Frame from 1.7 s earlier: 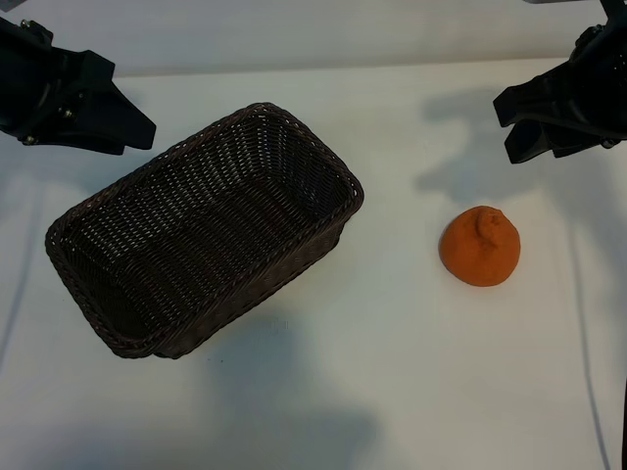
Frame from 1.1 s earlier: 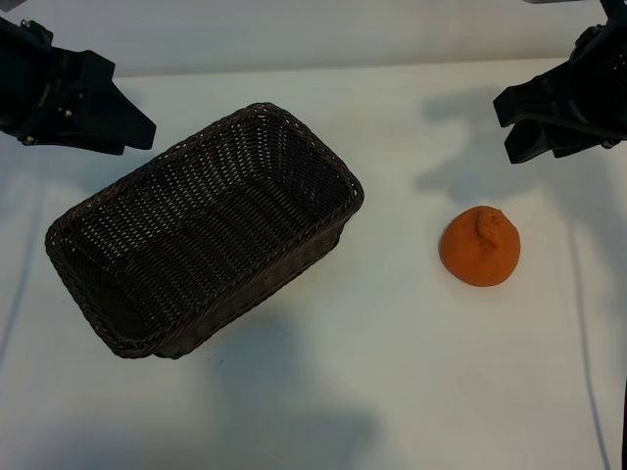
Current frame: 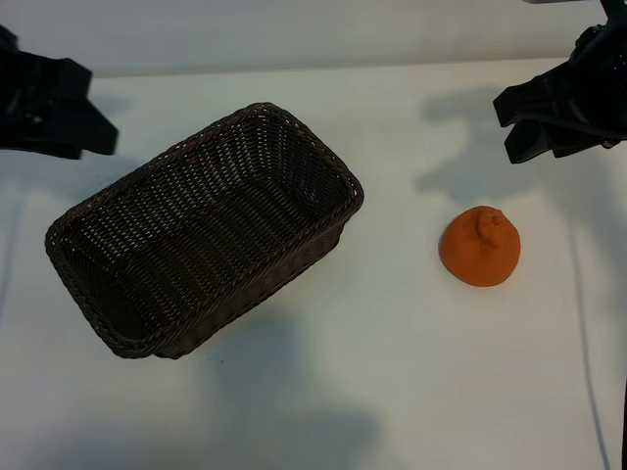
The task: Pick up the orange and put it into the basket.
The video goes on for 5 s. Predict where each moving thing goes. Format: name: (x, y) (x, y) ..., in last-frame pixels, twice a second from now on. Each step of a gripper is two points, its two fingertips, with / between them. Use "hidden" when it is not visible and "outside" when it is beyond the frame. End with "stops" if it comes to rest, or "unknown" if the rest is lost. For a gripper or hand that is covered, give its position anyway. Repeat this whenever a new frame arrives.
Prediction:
dark brown wicker basket: (204, 231) (204, 231) (204, 231) (204, 231) (204, 231) (204, 231) (210, 232) (218, 233) (222, 241) (227, 234) (233, 223)
robot's left gripper: (85, 148)/(118, 143) outside outside/(21, 255) (2, 280)/(41, 261) (34, 281)/(69, 262) (54, 278)/(88, 258) (84, 294)/(114, 275) (104, 287)/(116, 279) (99, 285)/(111, 277) (86, 236)/(100, 231) (84, 225)/(98, 221)

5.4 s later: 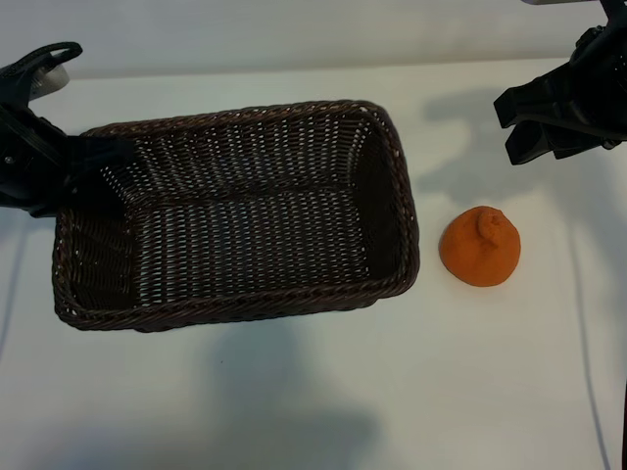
dark brown wicker basket: (237, 214) (251, 190) (267, 190) (274, 197) (275, 200) (286, 208) (298, 218) (301, 222) (300, 224) (295, 224) (293, 223)
robot's left gripper: (106, 215)/(119, 211) (127, 189)/(139, 185) (146, 189)/(158, 186) (160, 200)/(171, 198) (165, 191)/(177, 188) (175, 196)/(186, 193) (195, 211)/(206, 209) (198, 216)/(208, 214) (198, 222)/(209, 219) (195, 216)/(205, 214) (185, 220)/(196, 217)

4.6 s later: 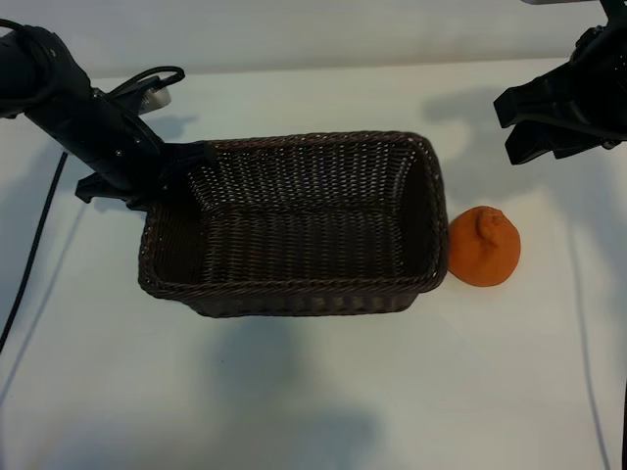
robot's left gripper: (191, 218)/(202, 215) (185, 219)/(196, 216) (185, 216)/(196, 214) (181, 214)/(207, 207) (177, 221)/(211, 212) (177, 231)/(211, 222) (158, 229)/(194, 221) (108, 177)/(150, 171) (104, 171)/(145, 166) (91, 149)/(133, 148) (116, 228)/(155, 223)

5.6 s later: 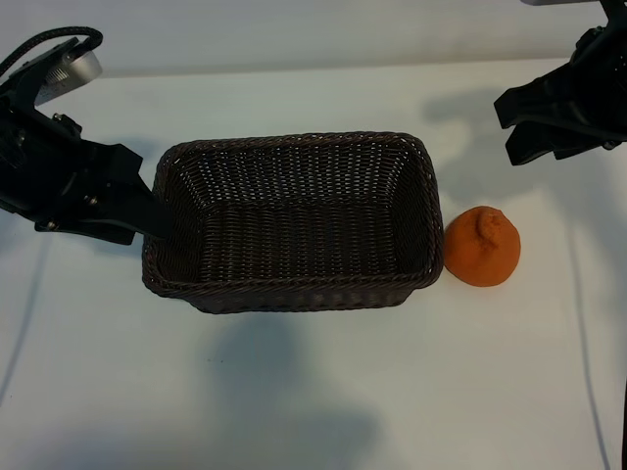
orange: (480, 247) (480, 247) (480, 247) (480, 247) (480, 247) (480, 247) (480, 247) (480, 247) (480, 247) (481, 248) (498, 226)
robot's left gripper: (134, 236)/(170, 231) (136, 234)/(170, 229) (137, 227)/(169, 223) stops
robot's right gripper: (513, 155)/(551, 151) (512, 150)/(549, 145) (528, 150)/(558, 143) (548, 145)/(586, 132) (529, 195)/(573, 182) (506, 191)/(549, 180) (497, 198)/(539, 189) (472, 230)/(511, 222) (462, 244)/(500, 237) (480, 247)/(490, 245) (494, 239)/(500, 237)

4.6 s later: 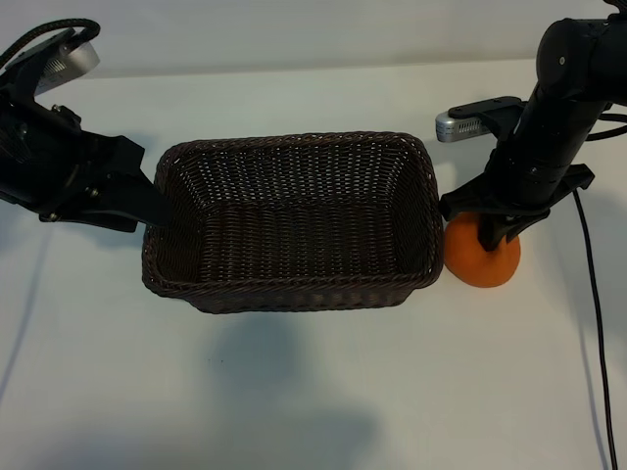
orange: (481, 248) (502, 220) (523, 193) (526, 189) (501, 190) (440, 190) (379, 189) (319, 189) (320, 202) (326, 216) (334, 231)
robot's right gripper: (483, 247)/(490, 245) (500, 232)/(506, 231) (532, 183)/(539, 180) (540, 177)/(547, 175) (514, 177)/(521, 176) (456, 171)/(463, 169) (372, 166)/(379, 163) (315, 173)/(321, 170) (324, 183)/(330, 180) (322, 219)/(328, 216) (321, 223)/(327, 221)

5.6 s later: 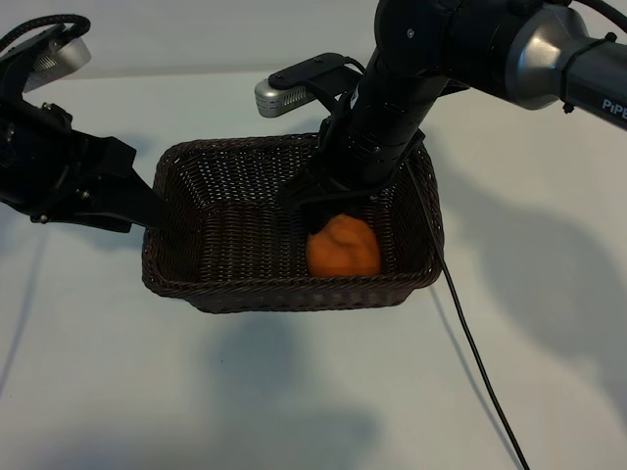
robot's right gripper: (306, 229)/(337, 213) (318, 221)/(350, 202) (347, 210)/(381, 187) (356, 194)/(386, 171) (414, 151)/(445, 128) (556, 150)/(592, 132) (566, 153)/(603, 139) (547, 169)/(582, 157) (542, 169)/(577, 158) (542, 169)/(577, 158) unknown

